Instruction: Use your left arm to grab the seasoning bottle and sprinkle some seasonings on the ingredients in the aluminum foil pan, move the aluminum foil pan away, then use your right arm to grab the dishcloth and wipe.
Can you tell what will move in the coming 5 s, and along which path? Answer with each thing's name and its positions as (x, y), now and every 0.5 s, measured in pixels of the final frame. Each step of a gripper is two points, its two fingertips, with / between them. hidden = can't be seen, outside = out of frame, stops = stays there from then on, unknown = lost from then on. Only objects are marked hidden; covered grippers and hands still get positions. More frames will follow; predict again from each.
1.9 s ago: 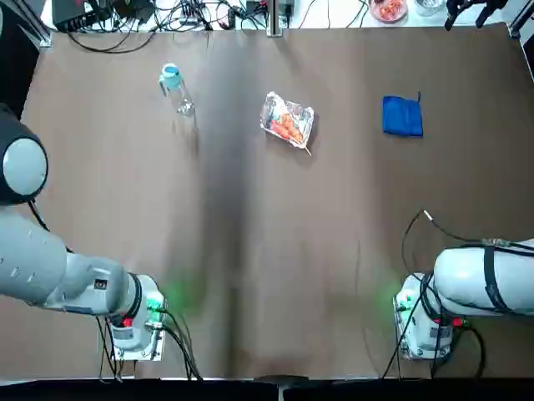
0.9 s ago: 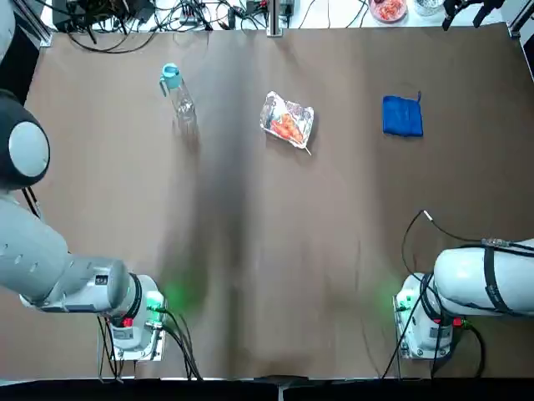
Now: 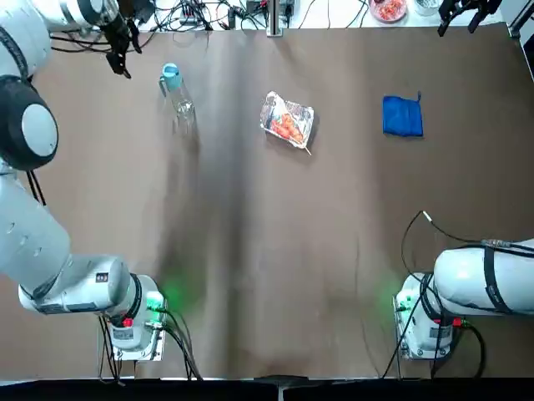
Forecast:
left gripper: (129, 79)/(140, 53) (150, 102)/(157, 78) (155, 104)/(161, 81) (158, 103)/(163, 81) (159, 103)/(164, 82) (159, 103)/(164, 82) (159, 102)/(164, 83) (159, 100)/(164, 89) (160, 99)/(164, 93) (161, 97)/(164, 91) (161, 94)/(165, 88)

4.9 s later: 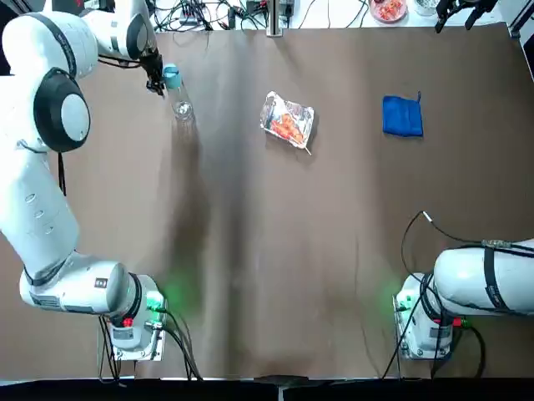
clear seasoning bottle with teal cap: (178, 92) (180, 82) (197, 72) (215, 70) (236, 79) (249, 85) (250, 85) (252, 87) (255, 88) (256, 85) (251, 76)
left gripper: (161, 95)/(164, 89) (164, 85)/(167, 80) (179, 74)/(183, 69) (197, 72)/(201, 67) (219, 79)/(223, 76) (233, 82)/(238, 81) (235, 83)/(240, 80) (238, 85)/(243, 82) (241, 85)/(246, 83) (242, 82)/(247, 80) (237, 73)/(242, 70)
right gripper: (438, 33)/(468, 29) (438, 33)/(468, 29) (438, 33)/(468, 30) (438, 33)/(468, 30) (435, 35)/(465, 32) (436, 36)/(465, 33) (433, 40)/(461, 38) stops

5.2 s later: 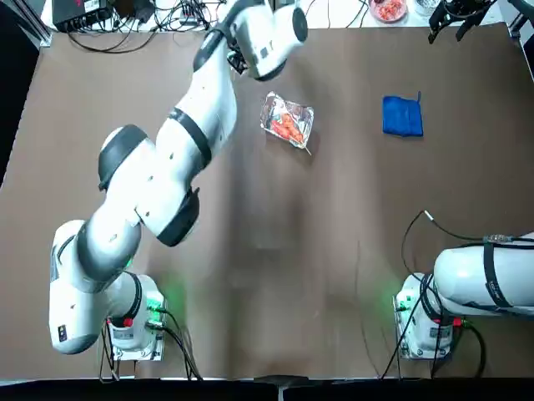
clear seasoning bottle with teal cap: (249, 70) (220, 57) (190, 44) (171, 40) (169, 55) (168, 70) (170, 79) (173, 88) stops
left gripper: (233, 68)/(238, 65) (203, 55)/(208, 52) (173, 43)/(178, 39) (153, 41)/(158, 36) (153, 57)/(157, 52) (153, 74)/(157, 69) (155, 83)/(159, 77) (157, 90)/(160, 84) (155, 94)/(161, 79) (140, 69)/(151, 48) (163, 69)/(183, 52)

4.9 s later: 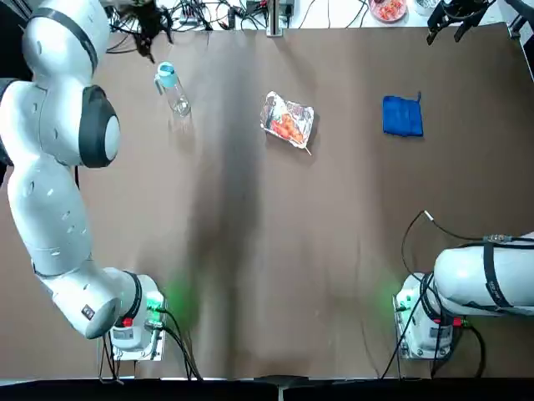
aluminum foil pan with food: (287, 121) (287, 121) (287, 121) (287, 121) (287, 121) (286, 121) (287, 121) (291, 122) (293, 124) (290, 136) (291, 158)
blue dishcloth: (402, 116) (402, 116) (402, 116) (402, 116) (402, 116) (402, 116) (402, 116) (401, 116) (397, 115) (376, 109) (337, 109)
left gripper: (154, 63)/(172, 43) (190, 86)/(212, 77) (221, 104)/(244, 101) (239, 106)/(261, 108) (249, 113)/(268, 112) (257, 116)/(269, 114) (263, 116)/(268, 113) (267, 118)/(272, 116) (268, 122)/(273, 119) (264, 135)/(269, 131) (263, 160)/(268, 156)
right gripper: (430, 44)/(457, 42) (429, 44)/(457, 41) (426, 48)/(454, 47) (407, 76)/(430, 75) (395, 93)/(415, 91) (392, 104)/(408, 102) (392, 111)/(405, 109) (393, 113)/(401, 111) (392, 111)/(397, 110) (374, 100)/(379, 99) (335, 97)/(340, 97)

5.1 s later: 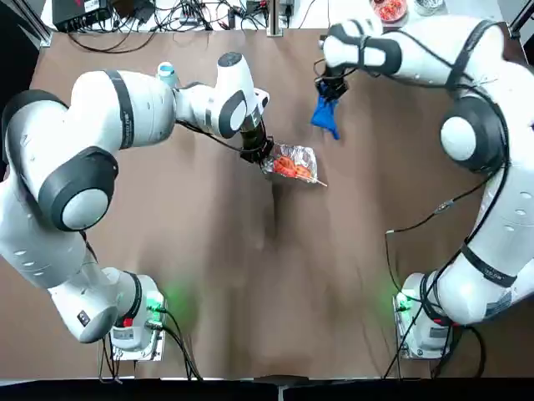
aluminum foil pan with food: (290, 162) (290, 178) stops
blue dishcloth: (325, 114) (306, 134) (298, 134) (288, 129) (280, 124) (296, 115) (290, 121) (277, 130) (293, 119) (312, 101) (352, 86)
left gripper: (262, 165)/(267, 160) (263, 178)/(269, 172) (259, 185)/(270, 178) (237, 136)/(254, 130) (214, 89)/(237, 85) (183, 55)/(208, 56) (133, 29)/(157, 28) (97, 17)/(122, 15) (92, 20)/(118, 17) (89, 29)/(122, 24) (89, 30)/(122, 24)
right gripper: (324, 101)/(329, 101) (305, 121)/(310, 121) (298, 124)/(303, 124) (288, 117)/(293, 118) (280, 110)/(285, 111) (296, 103)/(301, 104) (290, 109)/(295, 110) (277, 117)/(282, 118) (293, 108)/(298, 109) (315, 89)/(320, 90) (354, 72)/(359, 73)

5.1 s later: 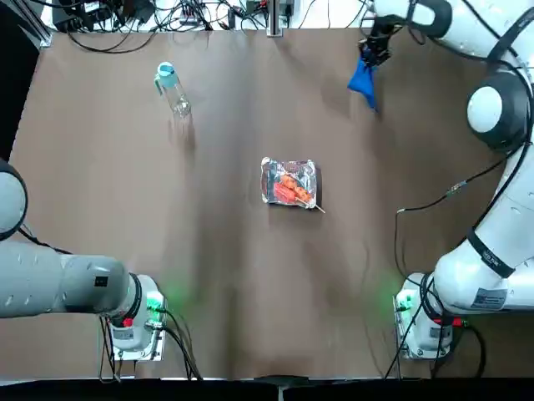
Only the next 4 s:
blue dishcloth: (363, 82) (407, 86) (425, 100) (411, 108) (404, 111) stops
right gripper: (365, 68)/(370, 68) (407, 75)/(412, 75) (422, 90)/(427, 90) (407, 100)/(412, 99) (399, 101)/(411, 100) (406, 70)/(427, 66) (417, 41)/(442, 34) (425, 32)/(452, 24) (434, 23)/(463, 14)

